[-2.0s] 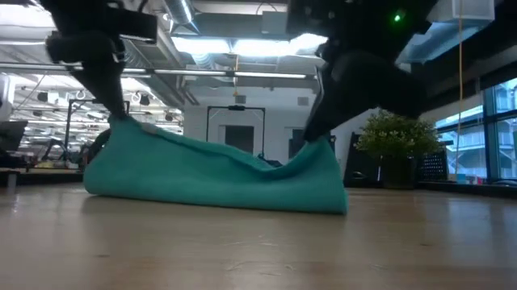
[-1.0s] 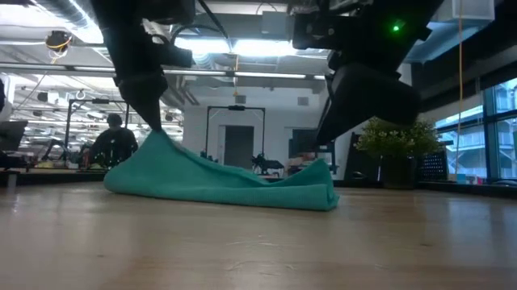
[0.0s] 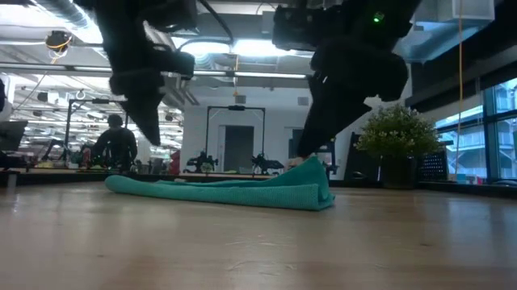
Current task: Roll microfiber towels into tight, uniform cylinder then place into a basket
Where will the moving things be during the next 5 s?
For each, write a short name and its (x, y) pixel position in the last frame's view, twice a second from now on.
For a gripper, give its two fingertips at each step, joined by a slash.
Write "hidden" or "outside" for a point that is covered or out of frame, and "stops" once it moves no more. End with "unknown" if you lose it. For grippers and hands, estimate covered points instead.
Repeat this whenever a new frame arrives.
teal microfiber towel: (226, 190) (225, 193) (212, 197) (210, 197) (212, 197) (218, 197) (218, 197) (217, 196) (211, 196) (168, 198) (116, 201)
robot's left gripper: (157, 142)/(157, 144) (138, 179)/(136, 181) (133, 185)/(132, 189) (155, 168)/(154, 171) (150, 158)/(148, 159) (147, 152)/(144, 152) (179, 157)/(177, 158) (182, 196)/(180, 199) (163, 206)/(159, 209) (153, 210)/(147, 214) (106, 205)/(95, 207)
robot's right gripper: (301, 156)/(302, 149) (295, 200)/(297, 190) (234, 213)/(241, 211) (216, 163)/(220, 164) (246, 177)/(253, 169) (292, 185)/(296, 175) (300, 201)/(296, 186) (280, 197)/(284, 177) (305, 210)/(304, 188) (316, 204)/(315, 182) (304, 182)/(305, 163)

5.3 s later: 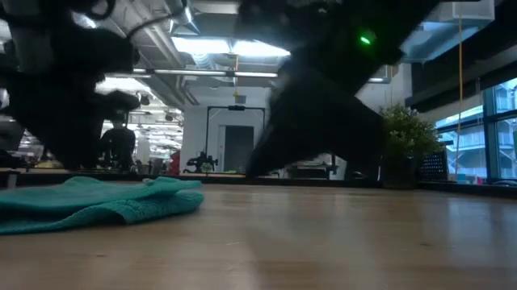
robot's left gripper: (90, 170)/(77, 171) (66, 154)/(50, 153) (61, 198)/(44, 201) (62, 205)/(44, 210) (77, 203)/(62, 207) (86, 202)/(72, 206) (88, 202)/(75, 206) (86, 197)/(72, 201) (89, 157)/(75, 158) (81, 206)/(66, 211) (78, 212)/(62, 217)
robot's right gripper: (251, 179)/(255, 162) (209, 187)/(213, 188) (216, 189)/(217, 200) (203, 182)/(199, 197) (186, 181)/(181, 197) (204, 157)/(183, 190) (202, 176)/(189, 207) (238, 171)/(224, 197) (219, 171)/(210, 185) (208, 186)/(204, 197) (226, 203)/(225, 210)

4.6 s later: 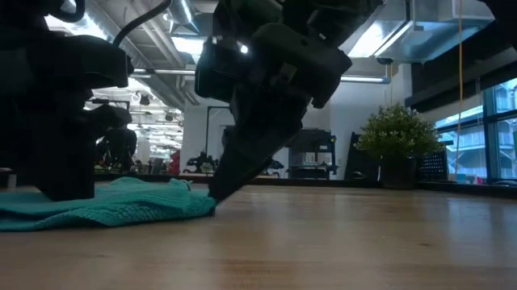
teal microfiber towel: (89, 205) (89, 205) (89, 204) (89, 204) (89, 203) (86, 204) (85, 205) (85, 205) (85, 205) (83, 202) (93, 177)
robot's left gripper: (81, 211)/(66, 215) (78, 213)/(62, 217) (76, 214)/(60, 219) (76, 214)/(60, 219) (77, 214)/(61, 219) (77, 205)/(61, 209) (42, 154)/(19, 154) (6, 142)/outside (7, 140)/outside stops
robot's right gripper: (214, 189)/(210, 200) (225, 203)/(225, 210) (188, 167)/(186, 183) (179, 183)/(179, 194) (182, 171)/(173, 185) (201, 141)/(180, 170) (183, 157)/(170, 175) (135, 149)/(130, 146) (132, 209)/(131, 189) (157, 226)/(156, 209) (153, 174)/(153, 174)

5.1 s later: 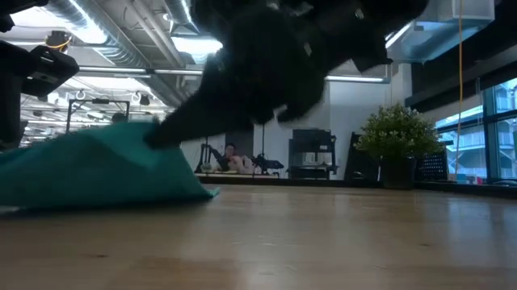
teal microfiber towel: (95, 171) (127, 168) (158, 165) (158, 165) (159, 165) (160, 165) (160, 168) (157, 172) (154, 176) (133, 176) (90, 158)
robot's left gripper: (9, 140)/outside (9, 140)/outside (76, 150)/(60, 152) (111, 149)/(101, 152) (121, 139)/(114, 143) (131, 147)/(124, 149) (143, 126)/(143, 126) (128, 142)/(128, 142) (121, 164)/(121, 164) (76, 178)/(76, 178) outside
robot's right gripper: (150, 147)/(150, 147) (176, 140)/(177, 140) (183, 143)/(183, 143) (183, 142)/(183, 143) (183, 143)/(183, 143) (183, 143)/(183, 143) (184, 144)/(184, 144) (198, 157)/(199, 157) (202, 165)/(203, 165) (189, 168)/(189, 169) (177, 159)/(177, 159)

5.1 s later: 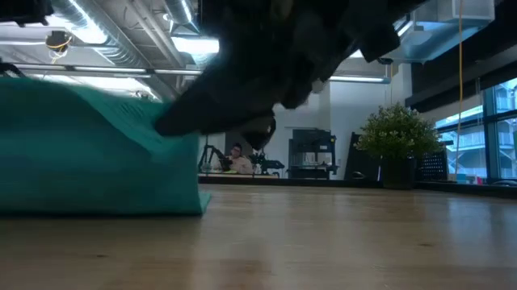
teal microfiber towel: (81, 153) (107, 167) (133, 181) (137, 184) (139, 188) (141, 187) (148, 186) (153, 186) (155, 186) (154, 189) (152, 192)
robot's left gripper: outside (23, 169)/(23, 169) (80, 168)/(80, 168) (106, 175)/(106, 175) (109, 189)/(109, 189) (108, 189)/(108, 189) (129, 177)/(129, 177) (127, 179)/(127, 179) (129, 176)/(130, 177) (147, 136)/(147, 137) (123, 180)/(119, 183)
robot's right gripper: (169, 143)/(169, 144) (164, 143)/(164, 143) (197, 173)/(198, 173) (201, 193)/(201, 193) (201, 195)/(203, 196) (180, 143)/(189, 146) (172, 164)/(179, 168) (188, 180)/(197, 177) (188, 185)/(195, 184) (191, 191)/(196, 192) (177, 171)/(182, 175)

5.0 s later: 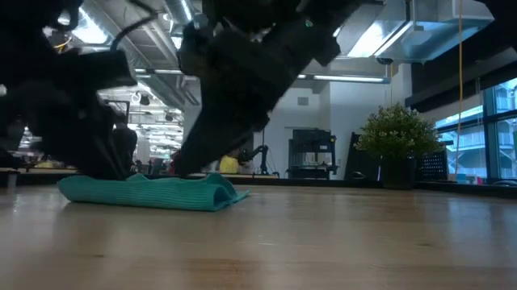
teal microfiber towel: (152, 192) (140, 195) (125, 197) (125, 197) (126, 197) (127, 194) (127, 190) (132, 186) (138, 181) (144, 177) (157, 177)
robot's left gripper: (123, 180)/(119, 183) (100, 201)/(93, 204) (99, 179)/(89, 182) (58, 158)/(39, 160) (47, 164)/(25, 168) (50, 179)/(30, 185) (42, 210)/(26, 216) (22, 218)/(21, 219) (18, 220)/(18, 220) (65, 157)/(65, 157) (127, 147)/(127, 147)
robot's right gripper: (177, 171)/(182, 175) (207, 181)/(211, 179) (197, 151)/(201, 148) (178, 167)/(178, 159) (197, 221)/(197, 206) (200, 213)/(200, 212) (182, 199)/(182, 199) (175, 154)/(175, 154) (200, 177)/(200, 177) (213, 191)/(213, 191) (217, 194)/(217, 194)

